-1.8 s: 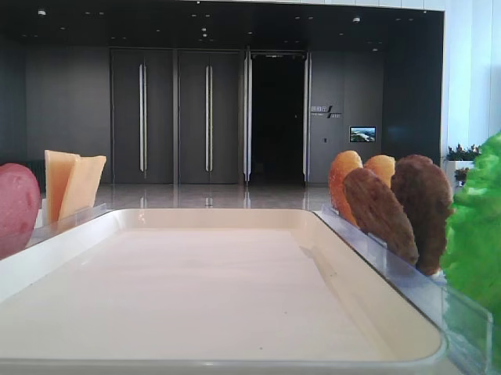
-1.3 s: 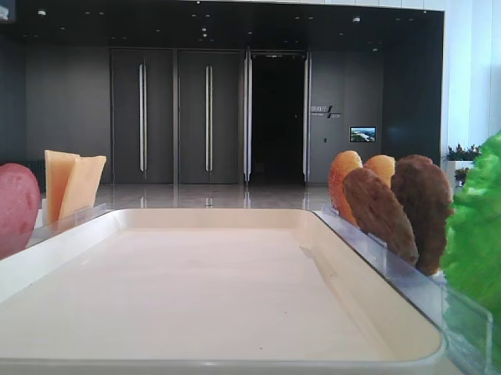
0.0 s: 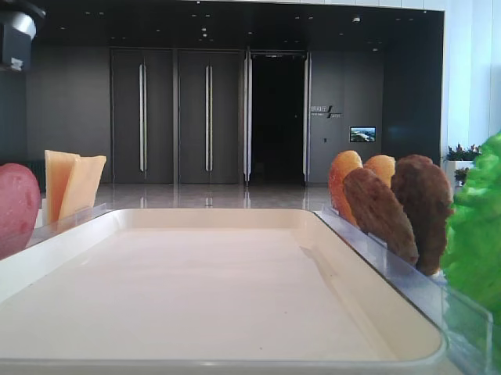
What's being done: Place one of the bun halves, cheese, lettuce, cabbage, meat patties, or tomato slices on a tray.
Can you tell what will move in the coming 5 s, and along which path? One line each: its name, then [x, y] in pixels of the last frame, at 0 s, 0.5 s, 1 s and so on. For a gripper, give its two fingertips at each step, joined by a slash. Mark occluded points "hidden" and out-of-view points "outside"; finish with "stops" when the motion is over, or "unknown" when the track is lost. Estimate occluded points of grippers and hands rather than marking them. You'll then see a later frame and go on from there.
toasted bun half: hidden hidden hidden hidden hidden hidden hidden hidden hidden [126, 4] [254, 19]
robot's left gripper: outside outside outside outside outside outside outside outside outside outside [227, 8]/outside

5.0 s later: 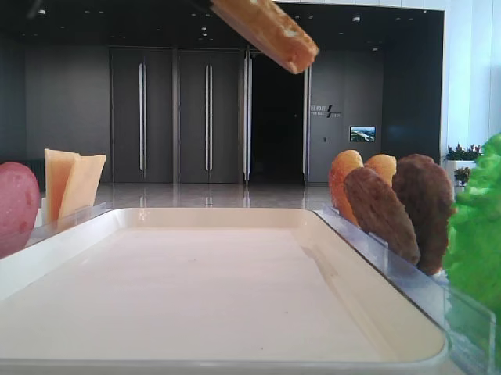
toasted bun half: [254, 19] [269, 30] [230, 95] [229, 193] [231, 233] [221, 235] [212, 237] [211, 243] [213, 250] [206, 269] [195, 292]
robot's left gripper: [227, 8]/outside [248, 23]/[259, 4] [211, 100]/[224, 83] [213, 185]/[227, 170] [218, 219]/[232, 206] [206, 222]/[220, 210] [200, 224]/[214, 213] [199, 248]/[213, 237] [198, 249]/[212, 239] [174, 282]/[193, 267] [134, 322]/[176, 294]

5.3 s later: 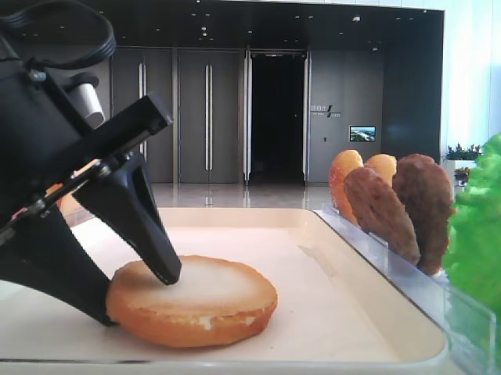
toasted bun half: [192, 301] [188, 311] stops
robot's left gripper: [121, 334]/[177, 298] [93, 291]/[164, 247] [14, 171]/[91, 117] outside outside outside outside outside outside outside outside

